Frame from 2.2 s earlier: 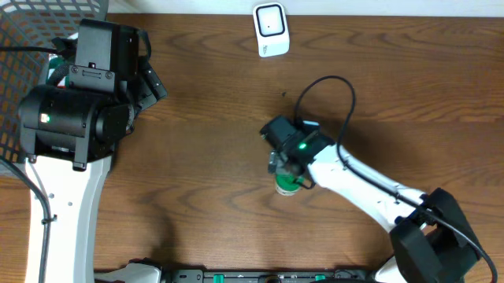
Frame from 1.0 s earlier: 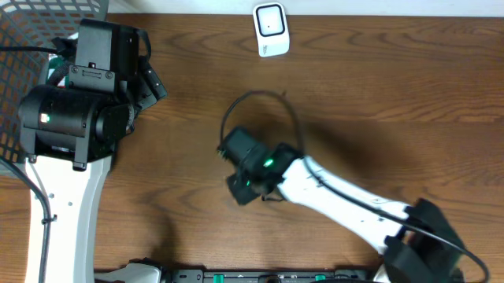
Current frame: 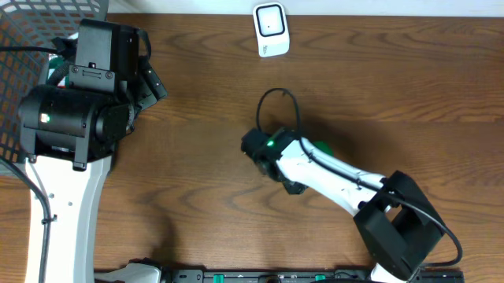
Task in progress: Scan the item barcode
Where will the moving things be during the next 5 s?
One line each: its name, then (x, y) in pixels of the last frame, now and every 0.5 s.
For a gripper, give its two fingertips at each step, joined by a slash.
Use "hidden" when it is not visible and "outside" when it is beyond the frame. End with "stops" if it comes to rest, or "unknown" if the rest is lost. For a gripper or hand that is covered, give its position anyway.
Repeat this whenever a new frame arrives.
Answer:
white jar with green lid: (319, 156) hidden hidden (320, 151) (319, 150) (319, 150) (319, 149) (319, 149) (319, 149) (321, 155) (323, 142)
robot's right gripper: (318, 174)/(318, 174) (336, 166)/(336, 166) (312, 143)/(355, 140) (309, 140)/(348, 150) (307, 144)/(341, 154) (309, 148)/(333, 155) (309, 151)/(334, 150) (305, 153)/(336, 150) (307, 153)/(334, 151) (308, 154)/(332, 152) (314, 144)/(340, 140)

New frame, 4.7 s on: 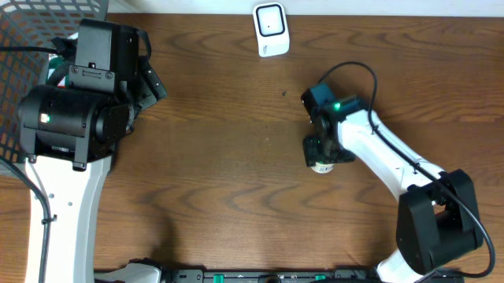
white jar with green lid: (322, 157) (318, 147) (319, 149) stops
robot's left gripper: (95, 103)/(142, 78) (95, 103)/(142, 78) (95, 103)/(142, 78) (95, 103)/(142, 78) (95, 103)/(142, 78) (95, 103)/(142, 78) (95, 100)/(142, 75) (94, 94)/(139, 67) outside/(20, 35) (6, 76)/(43, 51) (43, 94)/(71, 80)
robot's right gripper: (313, 161)/(337, 159) (308, 150)/(334, 147) (316, 168)/(340, 168) (309, 166)/(337, 167) (306, 154)/(341, 154) (326, 97)/(363, 101) (384, 95)/(423, 103) stops

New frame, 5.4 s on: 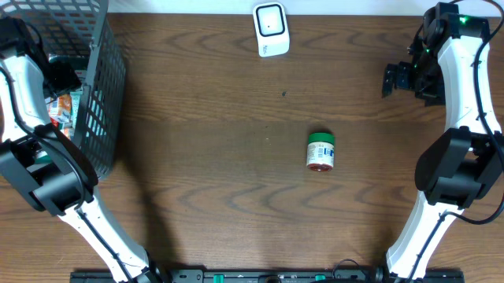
small orange packet: (60, 105) (60, 106) (60, 105) hidden (218, 107) (255, 131) (283, 145) (288, 143) stops
robot's left gripper: (45, 100)/(74, 87) (42, 109)/(64, 98) (54, 108)/(63, 103) outside/(6, 53) (134, 73)/(145, 68) (258, 136)/(268, 136) (285, 144)/(294, 145) (282, 143)/(293, 145) (274, 144)/(301, 148) (197, 60)/(232, 57) outside/(28, 71)

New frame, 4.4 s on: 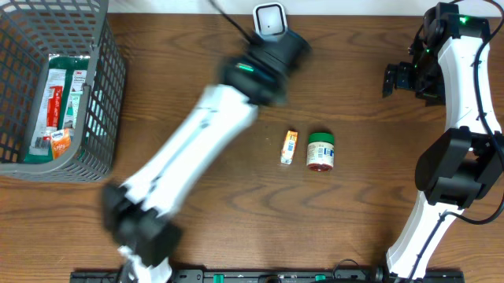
small orange packet: (61, 144) (61, 144) (61, 144) hidden hidden hidden (61, 134) hidden (167, 88) (217, 114) (260, 135)
robot's left gripper: (237, 84)/(269, 86) (10, 86)/(43, 58) (12, 135)/(38, 112) (47, 137)/(66, 126) (59, 141)/(78, 132) (65, 145)/(80, 137) (45, 118)/(51, 114) (24, 66)/(31, 61) (180, 88)/(185, 86) (248, 120)/(253, 118) (261, 129)/(264, 127)

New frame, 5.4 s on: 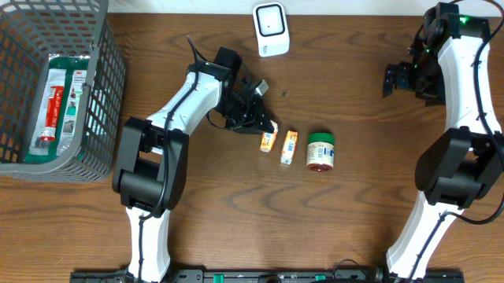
robot's left gripper: (268, 132)/(273, 131) (267, 140)/(272, 139) (267, 140)/(274, 137) (261, 143)/(277, 138) (243, 100)/(265, 97) (64, 47)/(99, 28) (22, 88)/(56, 63) (61, 112)/(89, 92) (85, 110)/(96, 102) (84, 107)/(97, 97) (93, 111)/(106, 102)

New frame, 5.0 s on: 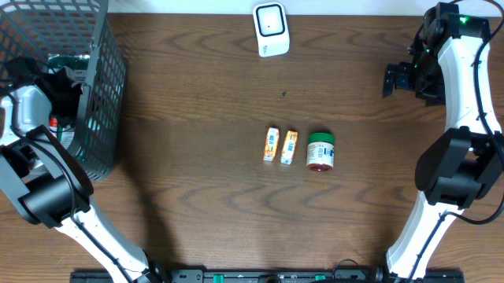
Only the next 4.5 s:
light teal wipes pack: hidden hidden hidden (75, 61) (101, 59) (215, 107) (225, 127) (229, 137) stops
robot's left gripper: (93, 111)/(106, 102) (107, 100)/(108, 99) (91, 90)/(91, 89) (39, 52)/(40, 51) (106, 58)/(107, 58) (210, 105)/(211, 105) (225, 123)/(226, 122) (222, 135)/(223, 135) (213, 137)/(232, 133) (164, 76)/(193, 66)

